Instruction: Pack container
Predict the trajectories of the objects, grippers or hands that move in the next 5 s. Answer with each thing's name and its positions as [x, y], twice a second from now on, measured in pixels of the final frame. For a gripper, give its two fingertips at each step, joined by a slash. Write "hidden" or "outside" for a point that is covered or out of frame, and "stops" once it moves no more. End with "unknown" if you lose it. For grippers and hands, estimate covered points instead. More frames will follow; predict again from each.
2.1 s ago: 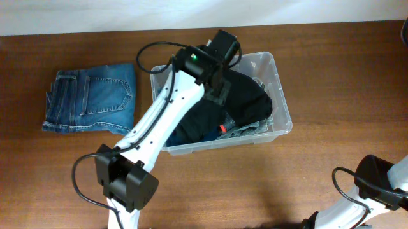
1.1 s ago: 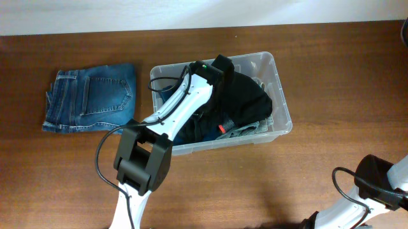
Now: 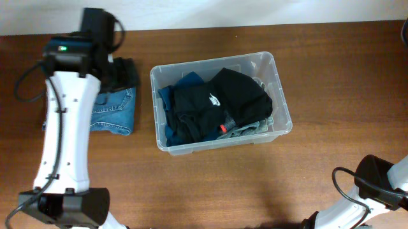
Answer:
robot's left gripper: [92, 94]/[129, 82] [79, 102]/[114, 87] [94, 111]/[124, 99] [95, 109]/[126, 100] [94, 107]/[125, 98] [93, 106]/[124, 99] [96, 108]/[127, 105] [100, 108]/[130, 111] [109, 102]/[137, 111] [106, 106]/[134, 114] [106, 108]/[134, 116]

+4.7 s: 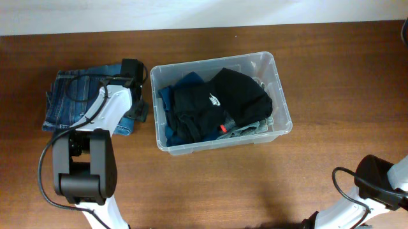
folded blue jeans: [91, 99] [91, 99] [90, 99] [93, 94] [103, 80] [110, 67] [113, 56] [147, 52] [191, 38] [243, 45] [231, 60]
robot's left gripper: [105, 105]/[134, 113] [106, 109]/[128, 116] [114, 112]/[118, 113] [110, 104]/[114, 105] [100, 86]/[105, 85] [91, 76]/[96, 76] [86, 70]/[92, 69] [120, 66]/[126, 64] [158, 48]/[164, 46] [210, 45]/[215, 44] [231, 50]/[234, 46]

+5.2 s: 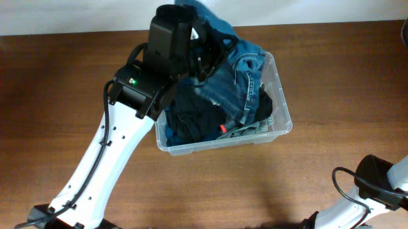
folded blue jeans: [220, 67] [254, 40] [260, 60] [262, 65] [264, 61] [265, 66] [267, 70] [263, 72] [250, 75] [237, 79] [224, 83]
robot's left gripper: [232, 43]/[235, 39] [254, 8]/[257, 4] [268, 34]/[271, 32] [266, 45]/[269, 43] [272, 36]/[275, 34] [279, 46]/[283, 45] [274, 59]/[278, 58] [260, 62]/[264, 61] [234, 65]/[238, 64] [209, 79]/[214, 78] [188, 89]/[193, 88]

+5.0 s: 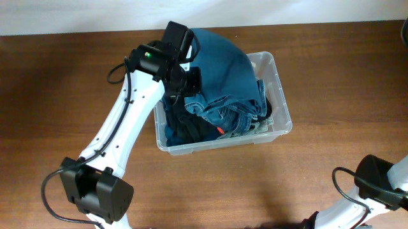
folded blue jeans: [224, 83] [217, 88] [212, 91] [211, 92] [209, 94] [209, 95] stops
robot's left gripper: [188, 89]/[193, 88] [162, 99]/[191, 97] [178, 80]/[178, 80] [191, 78]/[191, 78] [180, 109]/[180, 109] [187, 93]/[187, 93] [185, 55]/[185, 55] [186, 83]/[186, 83] [192, 77]/[192, 77] [193, 62]/[193, 62] [218, 116]/[218, 116]

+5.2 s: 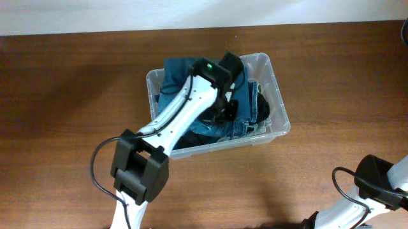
robot's left gripper: [224, 123]/[224, 123] [229, 123]/[229, 123] [204, 93]/[204, 93] [202, 110]/[202, 110] [201, 99]/[201, 99] [166, 85]/[166, 85] [153, 111]/[187, 103] [168, 125]/[199, 117] [154, 123]/[188, 116] [164, 130]/[195, 120] [164, 131]/[194, 118]

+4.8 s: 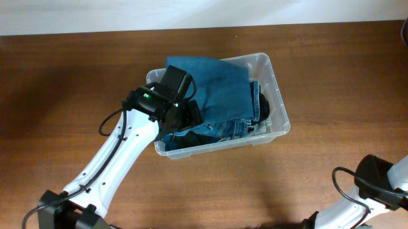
folded blue jeans: [208, 99] [208, 99] [208, 99] [208, 98] [207, 102] [208, 104] [210, 106] [210, 108] stops
black garment with white logo: [195, 117] [195, 117] [195, 117] [195, 117] [195, 122] [197, 124] [199, 126] stops
robot's left gripper: [165, 129]/[195, 116] [169, 130]/[190, 119] [178, 125]/[182, 123] [181, 123]/[181, 123] [179, 128]/[179, 128] [196, 129]/[196, 129] [189, 128]/[213, 118] [179, 99]/[179, 99] [190, 134]/[190, 134] [183, 83]/[183, 83] [178, 88]/[178, 88]

